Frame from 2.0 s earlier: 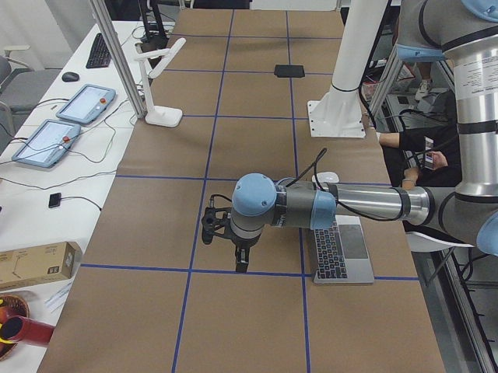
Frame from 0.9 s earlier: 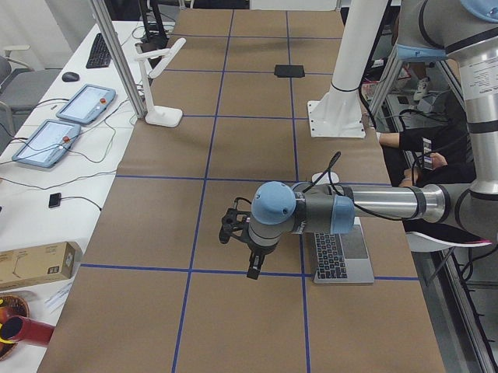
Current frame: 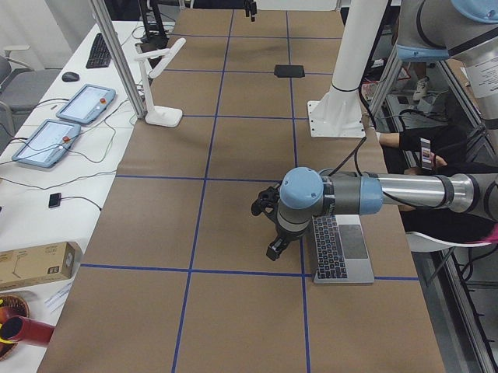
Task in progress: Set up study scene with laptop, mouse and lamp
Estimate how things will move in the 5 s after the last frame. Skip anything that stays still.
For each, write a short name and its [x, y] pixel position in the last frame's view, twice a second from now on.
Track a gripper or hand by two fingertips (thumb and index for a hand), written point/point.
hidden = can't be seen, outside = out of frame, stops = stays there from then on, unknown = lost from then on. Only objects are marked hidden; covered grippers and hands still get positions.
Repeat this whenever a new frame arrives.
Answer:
smartphone: [426, 153] [428, 152] [429, 151] [428, 151] [427, 152] [426, 153] [425, 154] [429, 152] [437, 148] [445, 144] [442, 143]
human hand on the left: [416, 166]/[421, 168] [419, 162]/[423, 164] [421, 159]/[425, 161] [420, 160]/[425, 161] [419, 158]/[423, 158] [417, 154]/[419, 152] [416, 150]/[415, 145] [419, 147]/[419, 141] [428, 145]/[428, 140] [436, 144]/[438, 138] [433, 145]/[436, 140]
human hand on the right: [431, 155]/[427, 160] [433, 153]/[429, 159] [435, 152]/[430, 159] [435, 152]/[430, 159] [434, 152]/[430, 159] [432, 152]/[429, 159] [430, 152]/[428, 159] [433, 151]/[431, 157] [441, 150]/[438, 155] [449, 150]/[446, 153] [448, 152]/[442, 156]
robot's left gripper: [276, 255]/[295, 233] [286, 233]/[305, 212] [288, 222]/[309, 205] [286, 214]/[309, 200] [287, 209]/[310, 198] [290, 207]/[313, 197] [292, 206]/[314, 200] [295, 208]/[315, 203] [300, 210]/[315, 206] [305, 209]/[308, 208] [303, 209]/[305, 209]

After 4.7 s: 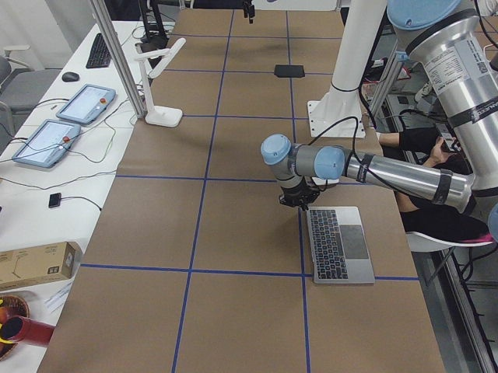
grey laptop: [335, 245] [336, 242] [319, 237] [300, 231] [270, 205] [253, 174] [239, 156] [229, 148] [221, 143] [216, 144] [214, 145]
smartphone: [449, 142] [437, 144] [433, 148] [430, 152] hidden [430, 152] stops
human hand on the left: [440, 143]/[443, 138] [428, 147]/[430, 143] [425, 147]/[425, 142] [423, 148]/[421, 141] [423, 148]/[424, 143] [424, 149]/[422, 142] [426, 150]/[422, 142] [428, 152]/[422, 142] stops
human hand on the right: [452, 149]/[449, 152] [444, 154]/[437, 159] [439, 157]/[433, 161] [435, 159]/[430, 162] outside [436, 159]/[431, 166] stops
robot's left gripper: [305, 209]/[307, 208] [302, 209]/[303, 208] [294, 205]/[295, 204] [271, 197]/[272, 197] [230, 165]/[232, 165] [221, 127]/[222, 126] [217, 111]/[219, 111] [209, 101]/[210, 101] [197, 104]/[198, 104] stops

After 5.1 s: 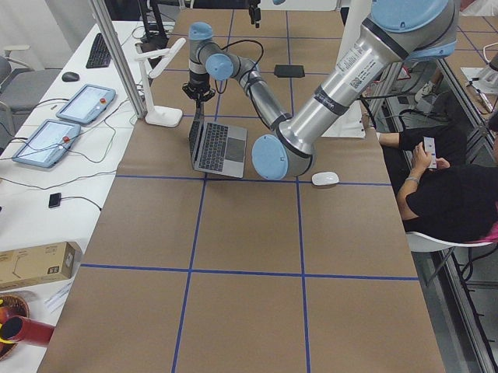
robot's left gripper: [198, 108]/[199, 108] [195, 112]/[197, 113] [193, 112]/[199, 113] [187, 103]/[207, 104] [195, 116]/[215, 113] [212, 141]/[227, 127] [218, 163]/[230, 145] [221, 170]/[233, 152] [221, 174]/[234, 156] stops
robot's right gripper: [257, 28]/[252, 25] [256, 29]/[252, 25] [256, 29]/[252, 25] [255, 29]/[251, 26] [262, 43]/[260, 39] [271, 51]/[270, 47] [282, 58]/[280, 53] [288, 64]/[286, 58] [289, 66]/[287, 61] stops

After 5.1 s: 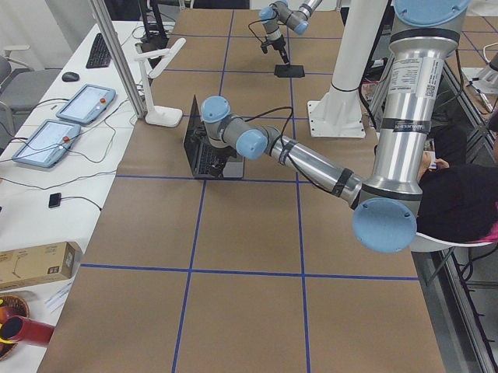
black mouse pad: [289, 71] [289, 71] [288, 71] [280, 69] [267, 67] [254, 64] [238, 64] [223, 68] [223, 66] [227, 83] [232, 101]
robot's left gripper: [221, 176]/[234, 158] [221, 176]/[234, 159] [221, 176]/[234, 158] [221, 176]/[234, 159] [220, 176]/[233, 159] [223, 188]/[231, 169] [239, 189]/[239, 169] [258, 189]/[255, 169] [268, 190]/[265, 171] [270, 190]/[267, 171] [274, 189]/[271, 171]
robot's right gripper: [289, 67]/[287, 64] [288, 66]/[288, 65] [286, 65]/[286, 65] [284, 64]/[284, 64] [274, 58]/[274, 58] [256, 55]/[256, 55] [238, 54]/[238, 54] [223, 59]/[223, 58] [222, 56]/[222, 56] [225, 54]/[225, 53] [233, 54]/[230, 49]

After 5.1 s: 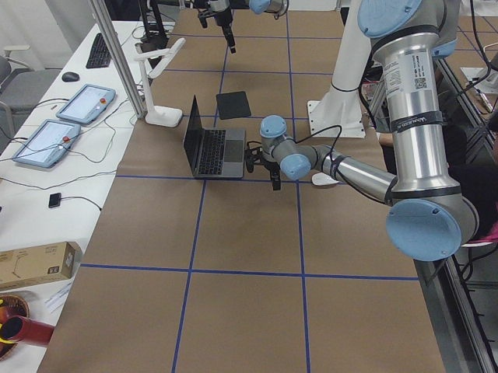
robot's left gripper: [276, 189]/[273, 171] [294, 185]/[291, 168] [313, 184]/[310, 167] [327, 183]/[323, 167] [330, 183]/[327, 168] [330, 185]/[328, 170] [330, 185]/[328, 172] [329, 184]/[328, 172] stops
robot's right gripper: [233, 53]/[230, 47] [235, 54]/[230, 46] [240, 58]/[234, 50] [243, 57]/[236, 48] stops

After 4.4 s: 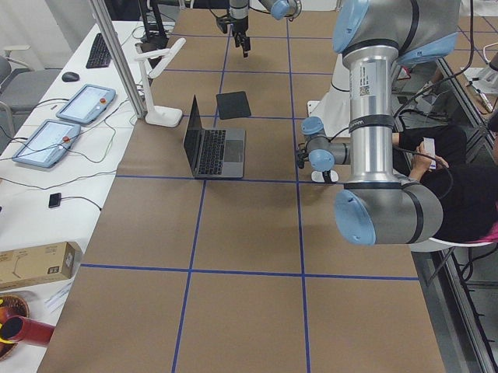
white mouse: [324, 176] [321, 174] [317, 171] [302, 158] [285, 144] [266, 126] [252, 115] [241, 107] [230, 99] [227, 102] [224, 106]
robot's left gripper: [329, 182]/[328, 171] [329, 181]/[328, 171] [324, 177]/[322, 166] [308, 167]/[306, 156] [289, 151]/[289, 140] [268, 132]/[269, 121] [254, 120]/[255, 110] [241, 109]/[242, 100] [233, 105]/[233, 96] [228, 106]/[228, 98] [227, 107]/[228, 98]
robot's right gripper: [245, 58]/[237, 48] [245, 58]/[237, 48] [245, 58]/[237, 49] [244, 58]/[237, 49] [244, 58]/[237, 49] [243, 56]/[236, 47] [243, 55]/[236, 46] [241, 53]/[235, 44] [239, 50]/[234, 41] [236, 42]/[231, 34] [234, 37]/[230, 31]

